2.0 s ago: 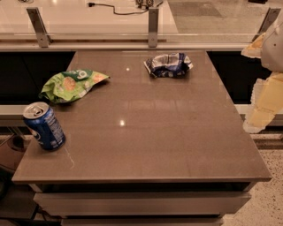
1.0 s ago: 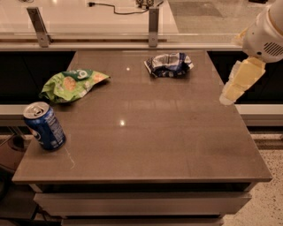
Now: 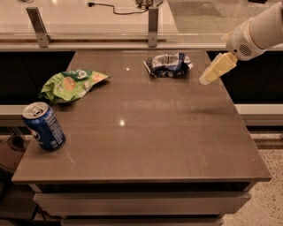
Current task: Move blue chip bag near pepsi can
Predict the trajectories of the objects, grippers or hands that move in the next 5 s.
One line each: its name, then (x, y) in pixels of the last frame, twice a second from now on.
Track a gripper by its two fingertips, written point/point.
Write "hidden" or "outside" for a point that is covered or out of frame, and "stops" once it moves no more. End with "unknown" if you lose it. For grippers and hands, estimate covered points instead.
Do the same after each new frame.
robot gripper: (203, 82)/(222, 38) (193, 79)/(212, 39) (184, 76)/(202, 39) (176, 74)/(193, 40) (170, 74)/(186, 43) (165, 73)/(178, 47) (163, 73)/(173, 53) (163, 70)/(169, 55) (164, 68)/(167, 59) stops

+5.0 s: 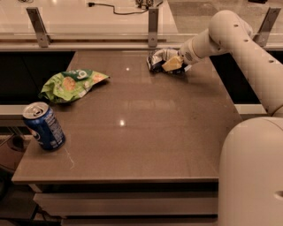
blue chip bag: (169, 61) (169, 61) (169, 61) (169, 61) (169, 61) (170, 56) (171, 51) (170, 48) (166, 48) (162, 51) (153, 60)
robot gripper: (164, 68)/(167, 59) (164, 68)/(167, 59) (164, 68)/(167, 59) (164, 68)/(167, 59) (164, 68)/(167, 59) (165, 63)/(168, 54) (165, 58)/(168, 49) (165, 56)/(168, 47) (161, 56)/(165, 47) (157, 60)/(160, 50) (149, 70)/(153, 59)

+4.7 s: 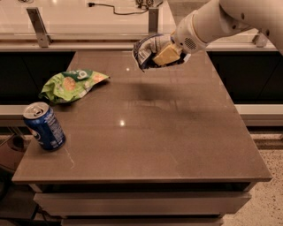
blue chip bag: (160, 52) (150, 64) (143, 71) (138, 75) (132, 80) (127, 87) (121, 95) (114, 100) (115, 98) (115, 96) (113, 92)
robot gripper: (155, 61)/(159, 51) (146, 74)/(150, 63) (140, 81)/(144, 70) (134, 84)/(138, 73) (128, 89)/(132, 78) (121, 96)/(126, 85) (115, 105)/(120, 93) (108, 111)/(113, 98) (107, 111)/(114, 96) (105, 112)/(114, 94) (97, 126)/(116, 81)

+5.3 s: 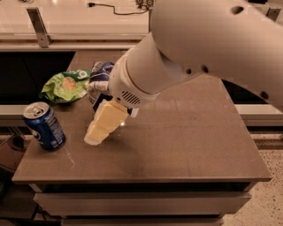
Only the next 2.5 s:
blue chip bag: (111, 89) (114, 96) (117, 102) (116, 108) (114, 115) (113, 119)
robot gripper: (90, 141)/(119, 68) (92, 144)/(117, 73) (93, 147)/(115, 77) (89, 151)/(110, 80) (85, 154)/(104, 82) (82, 157)/(101, 84)

